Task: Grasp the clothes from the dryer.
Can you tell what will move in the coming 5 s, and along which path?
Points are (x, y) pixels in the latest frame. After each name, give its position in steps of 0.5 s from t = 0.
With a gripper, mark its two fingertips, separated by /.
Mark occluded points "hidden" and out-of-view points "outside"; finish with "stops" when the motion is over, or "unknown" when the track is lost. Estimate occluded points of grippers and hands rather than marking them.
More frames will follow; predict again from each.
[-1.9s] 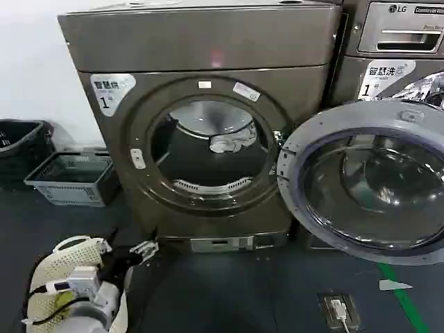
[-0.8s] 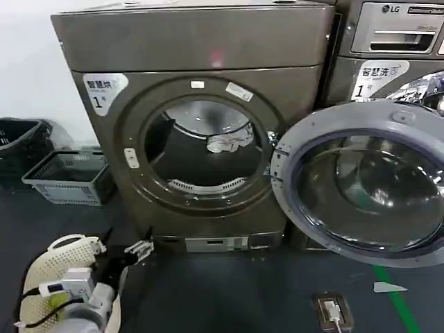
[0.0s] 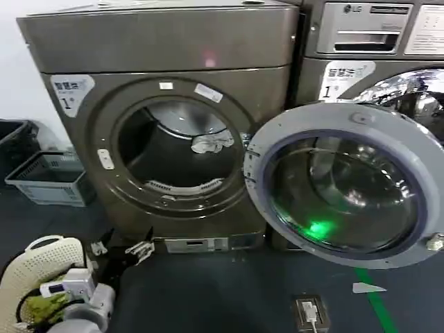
light grey cloth: (212, 142) (205, 143) (206, 144) (205, 149) (203, 154) (201, 160) (200, 166) (198, 173) (197, 181) hidden hidden
robot's left gripper: (118, 227)/(148, 226) (119, 227)/(149, 226) (120, 226)/(150, 225) (121, 226)/(151, 225) (122, 227)/(152, 227) (122, 227)/(152, 226) (126, 227)/(155, 226) stops

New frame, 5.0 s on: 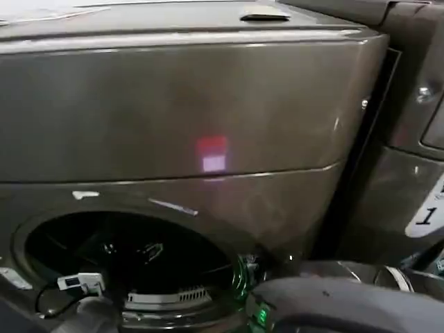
robot's left gripper: (129, 227)/(158, 226) (130, 227)/(158, 227) (135, 214)/(163, 214) (151, 195)/(175, 195) (161, 169)/(182, 170) (171, 149)/(191, 151) (175, 146)/(193, 150) (195, 146)/(206, 162) (203, 170)/(205, 189) (195, 178)/(195, 197) (200, 175)/(201, 194)

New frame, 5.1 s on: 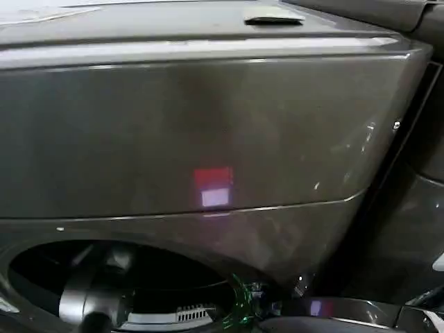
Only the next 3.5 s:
robot's left gripper: (202, 177)/(202, 196) (198, 190)/(199, 209) (198, 196)/(199, 214) (200, 203)/(200, 205) (200, 204)/(200, 204) (207, 187)/(207, 187) (188, 139)/(188, 139) (165, 125)/(165, 125)

